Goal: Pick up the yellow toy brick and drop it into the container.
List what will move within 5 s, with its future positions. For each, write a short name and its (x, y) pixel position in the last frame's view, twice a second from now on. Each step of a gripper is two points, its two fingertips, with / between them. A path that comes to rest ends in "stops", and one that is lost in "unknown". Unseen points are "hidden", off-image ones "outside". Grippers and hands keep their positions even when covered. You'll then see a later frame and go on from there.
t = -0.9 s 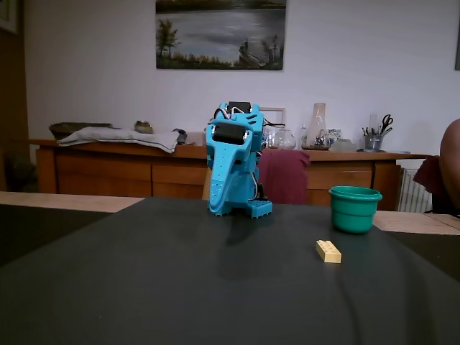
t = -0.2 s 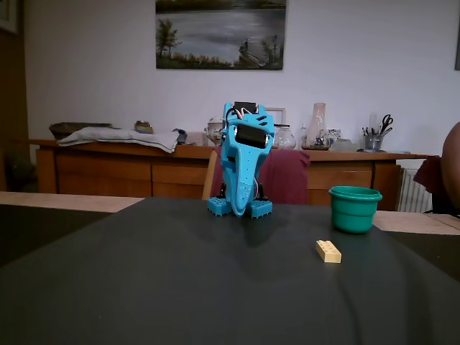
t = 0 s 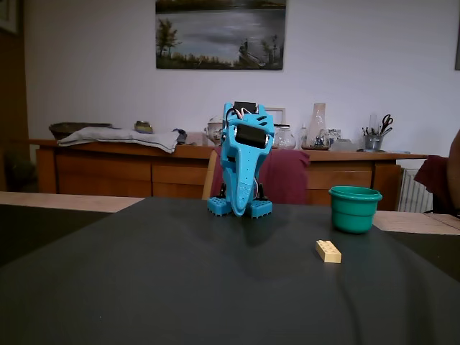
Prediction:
gripper: (242, 211)/(242, 211) (242, 211)/(242, 211) (253, 188)/(253, 188) (283, 166)/(283, 166) (314, 195)/(314, 195) (334, 210)/(342, 209) (312, 223)/(352, 223) (300, 244)/(337, 245) (314, 248)/(350, 247) (315, 248)/(351, 246) (319, 252)/(356, 248)

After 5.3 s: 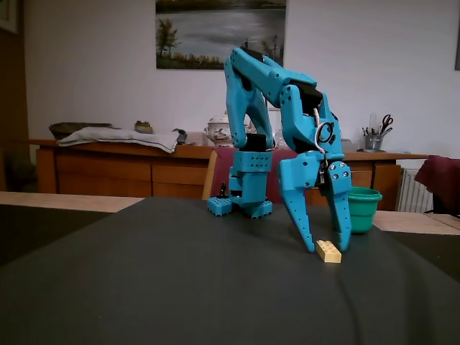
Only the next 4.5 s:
yellow toy brick: (328, 252) (341, 215) (354, 179) (363, 153) (361, 163) hidden hidden hidden hidden hidden
gripper: (315, 253)/(333, 251) (313, 252)/(321, 251) (345, 168)/(352, 166) (353, 153)/(358, 151) (351, 168)/(356, 167) (352, 167)/(357, 166) (352, 168)/(361, 165) (345, 111)/(345, 111) (227, 82)/(227, 82) (229, 166)/(229, 166)

